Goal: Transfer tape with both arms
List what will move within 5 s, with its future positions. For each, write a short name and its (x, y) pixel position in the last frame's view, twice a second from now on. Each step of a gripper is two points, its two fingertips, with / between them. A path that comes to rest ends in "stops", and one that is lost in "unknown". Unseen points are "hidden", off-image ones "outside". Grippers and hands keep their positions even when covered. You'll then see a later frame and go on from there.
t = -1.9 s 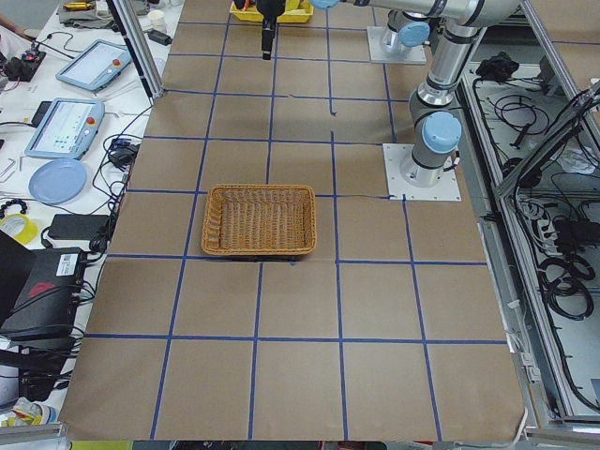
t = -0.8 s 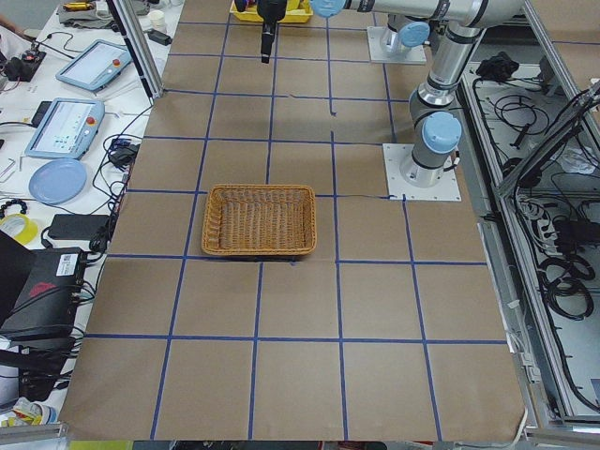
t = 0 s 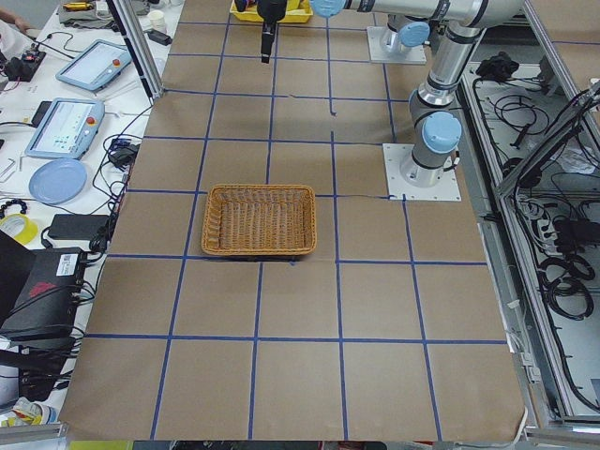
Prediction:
robot's right gripper: outside outside outside outside outside outside outside (297, 2)/outside (299, 5)/(287, 0) (300, 8)/(293, 5) outside

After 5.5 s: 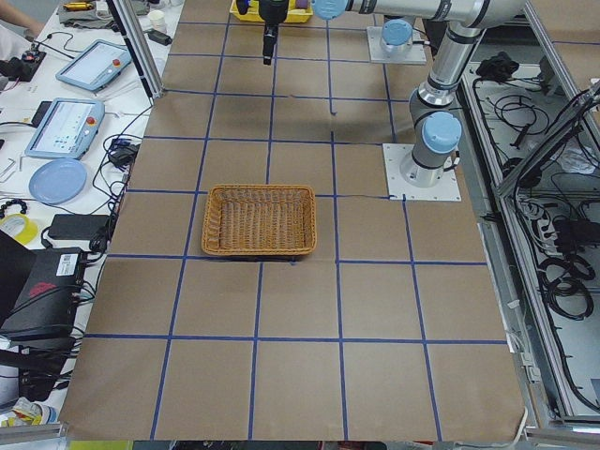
yellow tape roll: hidden (235, 36) (237, 48) (239, 67) (244, 87) stops
robot's left gripper: (267, 65)/(270, 46) (267, 65)/(270, 46) (267, 65)/(270, 46) (267, 65)/(270, 45) (267, 65)/(270, 46) (265, 71)/(268, 51) (257, 83)/(258, 63) (245, 93)/(244, 74) (242, 94)/(238, 76) (245, 96)/(242, 80) (245, 101)/(243, 89)
robot's right gripper: outside (246, 30)/(244, 28) (244, 63)/(242, 61) (248, 81)/(246, 79) (251, 91)/(248, 89) (253, 87)/(242, 79) (249, 68)/(238, 58) (240, 45)/(231, 34) (236, 34)/(229, 23) (239, 30)/(233, 20) (260, 3)/outside

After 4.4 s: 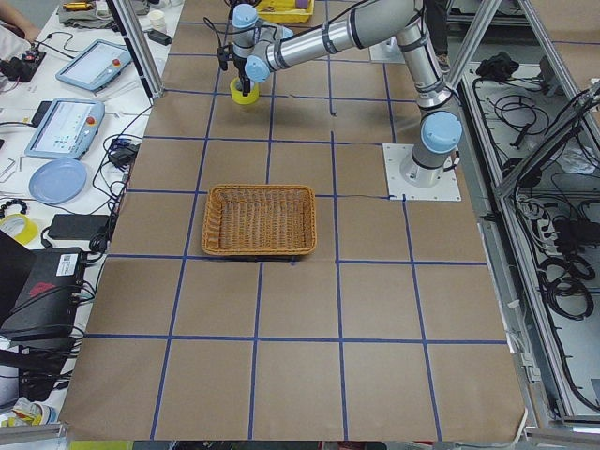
yellow tape roll: (245, 90) (244, 91) (244, 92) (240, 99) (235, 117) (246, 163) (252, 186) (255, 202) (258, 217) stops
robot's left gripper: (245, 96)/(241, 79) (245, 101)/(243, 87) (243, 102)/(243, 98) (240, 106)/(240, 103) (235, 128)/(235, 123) (244, 176)/(245, 171) (253, 221)/(254, 215) (260, 234)/(261, 228) (252, 233)/(254, 227) (244, 228)/(249, 213) (237, 182)/(248, 159)
robot's right gripper: (238, 32)/(231, 22) (257, 6)/outside outside outside stops

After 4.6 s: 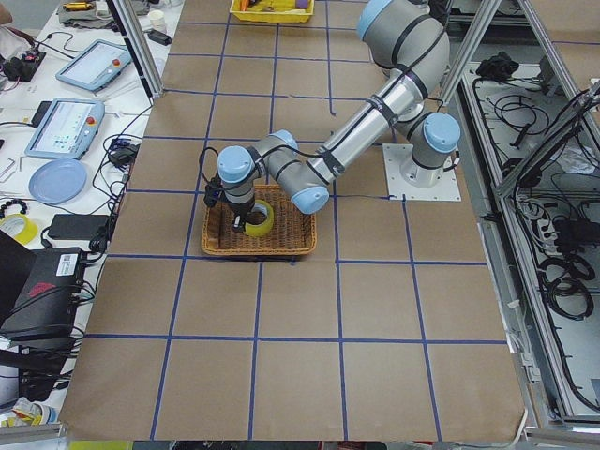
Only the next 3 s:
robot's left gripper: (243, 227)/(248, 209) (236, 169)/(247, 146) (254, 99)/(261, 79) (281, 64)/(285, 44) (282, 63)/(286, 44) (275, 66)/(279, 47) (274, 65)/(278, 46)

